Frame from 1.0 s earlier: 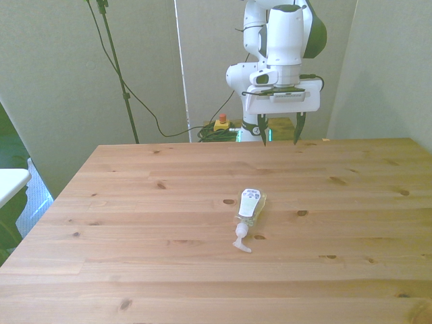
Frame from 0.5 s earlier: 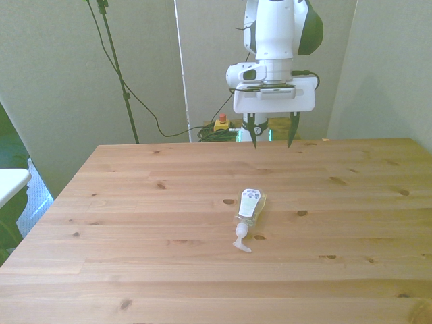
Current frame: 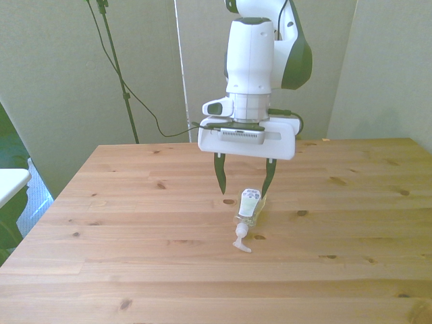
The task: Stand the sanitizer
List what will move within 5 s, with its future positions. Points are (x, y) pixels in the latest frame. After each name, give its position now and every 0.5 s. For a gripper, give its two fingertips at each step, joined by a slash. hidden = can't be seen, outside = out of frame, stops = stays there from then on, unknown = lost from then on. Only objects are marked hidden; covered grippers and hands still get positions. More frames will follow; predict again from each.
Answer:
robot gripper: (223, 194)/(262, 198) (219, 221)/(258, 229) (219, 238)/(257, 247) (223, 240)/(251, 247) (226, 242)/(245, 247) (230, 244)/(238, 246) (226, 222)/(234, 225) (224, 192)/(232, 195) (229, 191)/(237, 195) (231, 191)/(241, 196) (231, 188)/(249, 198)

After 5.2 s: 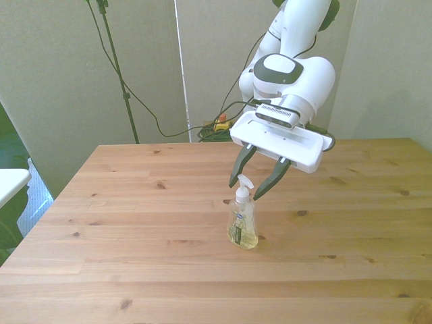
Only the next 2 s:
robot gripper: (230, 187)/(254, 200) (247, 183)/(278, 194) (261, 181)/(297, 189) (261, 184)/(295, 187) (261, 187)/(293, 184)

